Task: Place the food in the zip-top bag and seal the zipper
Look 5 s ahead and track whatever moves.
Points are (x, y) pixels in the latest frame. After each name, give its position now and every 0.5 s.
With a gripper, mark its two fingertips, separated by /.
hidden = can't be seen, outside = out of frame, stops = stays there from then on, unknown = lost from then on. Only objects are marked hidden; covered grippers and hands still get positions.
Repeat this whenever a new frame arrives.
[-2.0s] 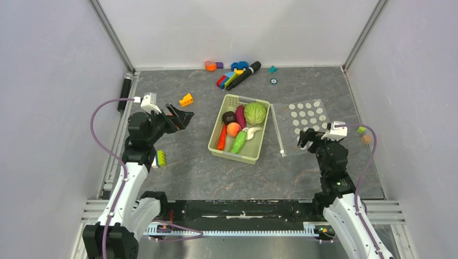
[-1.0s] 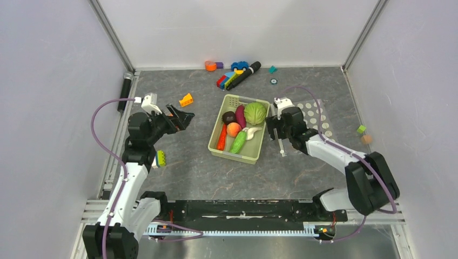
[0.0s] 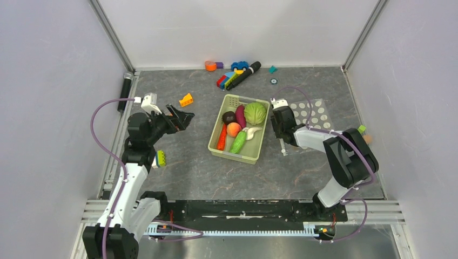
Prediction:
clear dotted zip-top bag: (304, 127) (311, 132) (295, 125) (283, 127) (279, 129) (278, 130) (278, 134) (279, 127) (282, 124) (285, 131) (299, 136)
robot's left gripper: (179, 117)/(193, 114) (180, 117)/(194, 114) (202, 125)/(215, 126) (239, 126)/(255, 130) (252, 128)/(272, 133) (266, 130)/(266, 130) (268, 135)/(268, 135) (273, 131)/(273, 131) (264, 122)/(264, 122) (257, 128)/(257, 128) (276, 136)/(278, 137)
robot's right gripper: (279, 130)/(285, 129) (291, 137)/(291, 137) (287, 133)/(287, 133) (277, 135)/(277, 135) (275, 138)/(275, 138) (276, 138)/(276, 138) (273, 139)/(281, 136) (276, 130)/(281, 129) (313, 111)/(313, 111) (313, 126)/(313, 126) (308, 133)/(308, 133)

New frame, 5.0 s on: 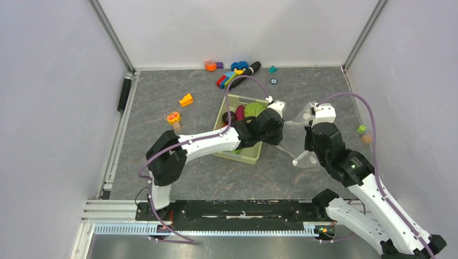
clear dotted zip-top bag: (301, 137) (298, 145) (297, 146) (296, 146) (295, 146) (294, 145) (293, 143) (292, 139) stops
green toy cucumber: (238, 142) (238, 142) (238, 142) (238, 142) (239, 143) (242, 141) (251, 139) (272, 153) (277, 146) (279, 143) (292, 145)
robot's left gripper: (277, 136)/(282, 138) (275, 140)/(291, 149) (236, 127)/(255, 132) (229, 136)/(246, 140) (234, 143)/(244, 146) (238, 140)/(245, 142) (252, 140)/(258, 143) (273, 154)/(278, 158) (276, 147)/(283, 149) (277, 135)/(285, 135) (274, 139)/(293, 140)
robot's right gripper: (308, 133)/(308, 133) (310, 135)/(310, 135) (311, 137)/(311, 137) (310, 137)/(310, 137) (309, 138)/(309, 138) (308, 137)/(308, 137) (306, 135)/(306, 135) (301, 134)/(301, 134) (294, 133)/(294, 133) stops

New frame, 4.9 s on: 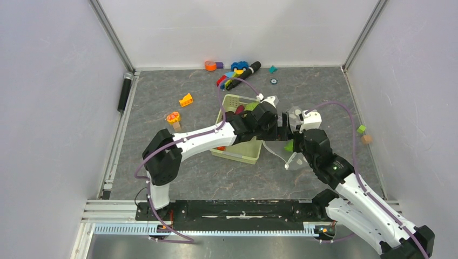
clear dotted zip-top bag: (289, 140) (290, 143) (290, 145) (290, 145) (290, 145) (290, 145) (289, 144) (287, 144) (287, 144) (284, 145) (277, 151)
green toy cucumber: (292, 144) (296, 153) (298, 155) (298, 155) (298, 155) (298, 155) (297, 154) (294, 151) (294, 152) (280, 154) (275, 167)
orange toy peach: hidden hidden hidden (233, 130) (233, 130) (244, 133) (268, 142) (278, 153) (280, 154) (271, 148) (274, 153)
robot's left gripper: (274, 137)/(293, 137) (260, 142)/(278, 149) (225, 126)/(243, 126) (225, 126)/(242, 126) (230, 127)/(237, 128) (235, 125)/(243, 126) (267, 138)/(274, 143) (271, 137)/(285, 147) (261, 135)/(278, 146) (255, 141)/(271, 151) (266, 141)/(266, 141)

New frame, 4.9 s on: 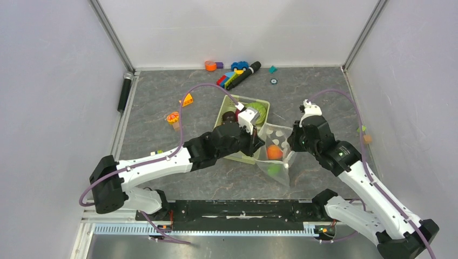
clear dotted zip-top bag: (276, 152) (284, 150) stops
green toy cucumber: (274, 166) (285, 172) (284, 170) (290, 169) (293, 168) stops
orange toy peach: (274, 153) (276, 154) (278, 152) (287, 151) (289, 148) stops
robot's left gripper: (264, 142)/(264, 142) (280, 133)/(280, 133) (280, 134)/(280, 134) (260, 131)/(267, 134) (257, 130)/(274, 142) (227, 125)/(244, 129) (234, 132)/(248, 133) (240, 135)/(253, 137) (242, 139)/(247, 140) (244, 137)/(244, 137) (239, 131)/(254, 136)
robot's right gripper: (289, 139)/(290, 139) (296, 136)/(317, 133) (303, 136)/(308, 135) (318, 136)/(318, 136) (303, 131)/(303, 131) stops

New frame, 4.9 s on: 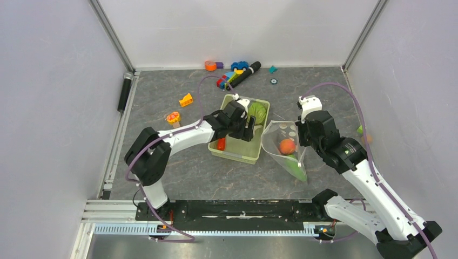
white toy garlic: (250, 132) (250, 132) (250, 132) (248, 125) (258, 125) (274, 136) (277, 150) (283, 155) stops
robot's left gripper: (238, 132)/(253, 136) (247, 126)/(260, 131) (251, 132)/(253, 132) (246, 131)/(246, 131) (255, 127)/(255, 127) (272, 144)/(272, 144) (280, 136)/(283, 146) (271, 124)/(281, 142) (236, 114)/(256, 118) (225, 118)/(244, 114) (223, 122)/(240, 113)

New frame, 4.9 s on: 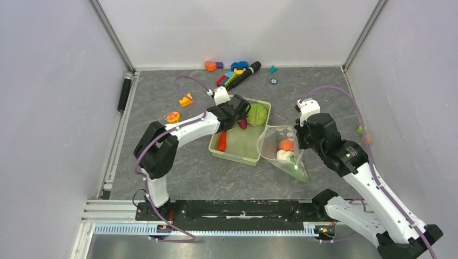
dark round toy fruit: hidden hidden hidden hidden hidden (249, 114) (271, 141) (280, 152) (282, 156) stops
robot's left gripper: (223, 122)/(240, 113) (224, 122)/(239, 113) (224, 120)/(236, 112) (225, 120)/(235, 113) (227, 118)/(238, 113) (241, 115)/(251, 115) (267, 138)/(271, 146) (268, 137)/(275, 152) (247, 122)/(264, 130) (220, 130)/(238, 139) (214, 135)/(228, 143)

